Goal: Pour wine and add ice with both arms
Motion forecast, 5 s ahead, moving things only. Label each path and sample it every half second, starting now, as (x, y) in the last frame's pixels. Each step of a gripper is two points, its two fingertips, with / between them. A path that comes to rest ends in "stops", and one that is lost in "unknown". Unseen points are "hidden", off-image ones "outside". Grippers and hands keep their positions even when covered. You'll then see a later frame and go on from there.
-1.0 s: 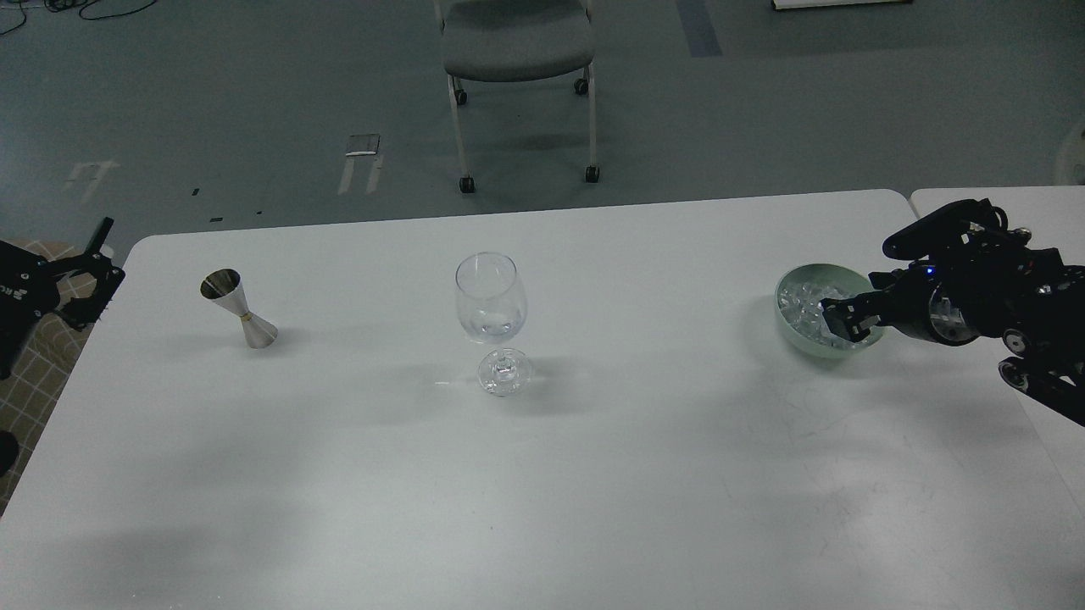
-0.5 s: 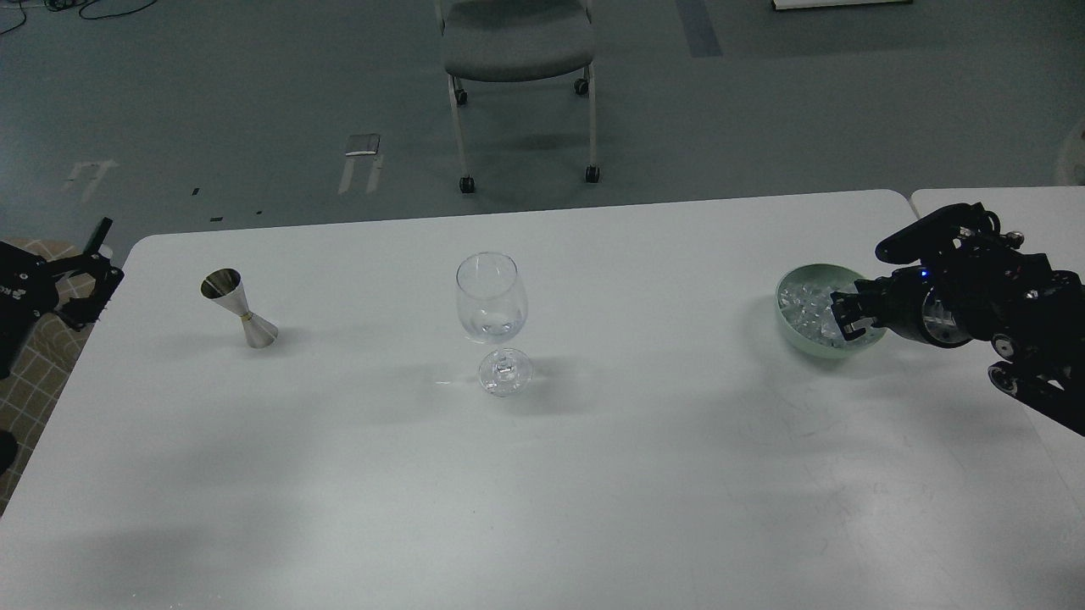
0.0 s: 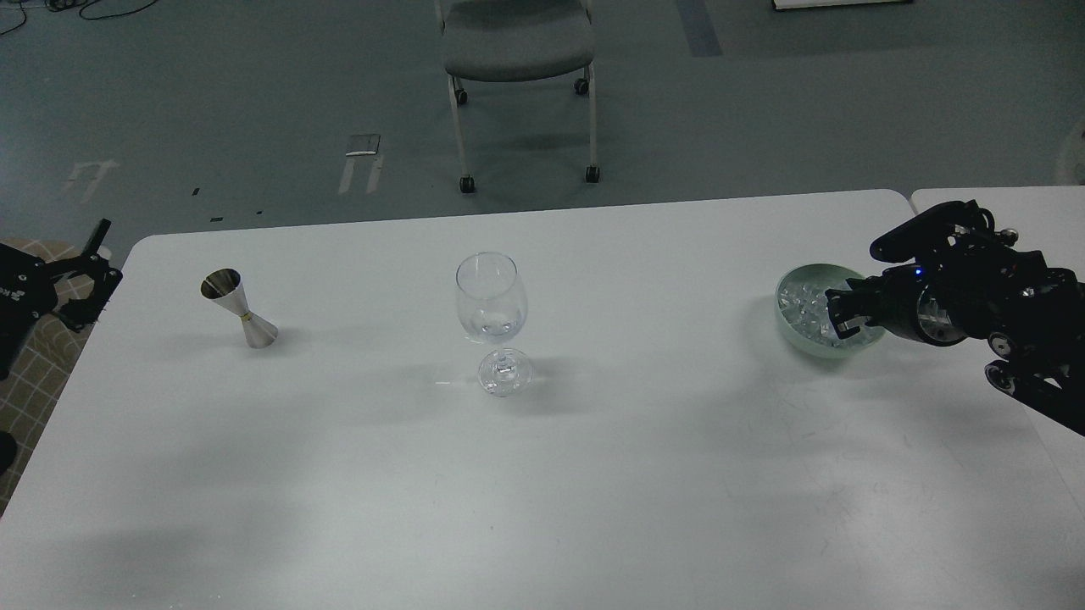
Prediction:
clear ice cube: (832, 298) (861, 234) (787, 132) (635, 88) (495, 170) (460, 229) (474, 227) (473, 227) (478, 254) (495, 324) (495, 324)
robot's right gripper: (839, 300)/(839, 300) (860, 254)/(860, 254) (804, 140)/(804, 140) (639, 97)/(639, 97) (495, 171)/(495, 171) (459, 237)/(459, 237) (474, 236)/(474, 236) (468, 243)/(482, 234) (458, 241)/(477, 228) (451, 242)/(481, 222) (450, 21)/(531, 18)

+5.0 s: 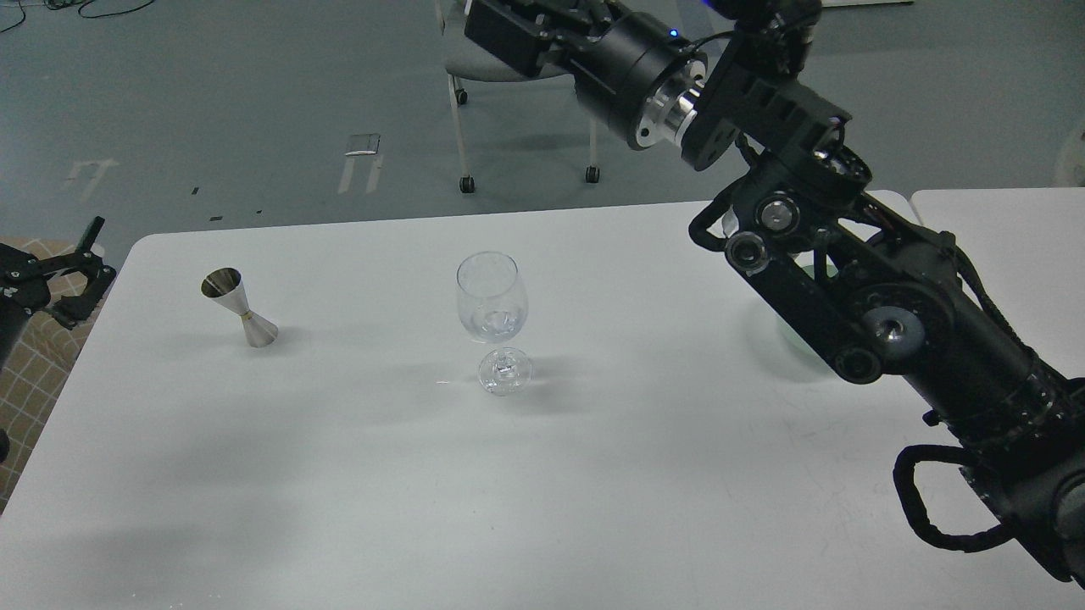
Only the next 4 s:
robot's left gripper: outside/(89, 217) (34, 149)/(134, 205) (49, 76)/(147, 129) (166, 54)/(243, 110) (240, 58)/(315, 109) (245, 72)/(320, 121) (245, 87)/(319, 135) (254, 84)/(326, 133) (244, 61)/(319, 112)
robot's right gripper: (452, 11)/(533, 10) outside outside outside outside outside outside outside outside/(740, 4)

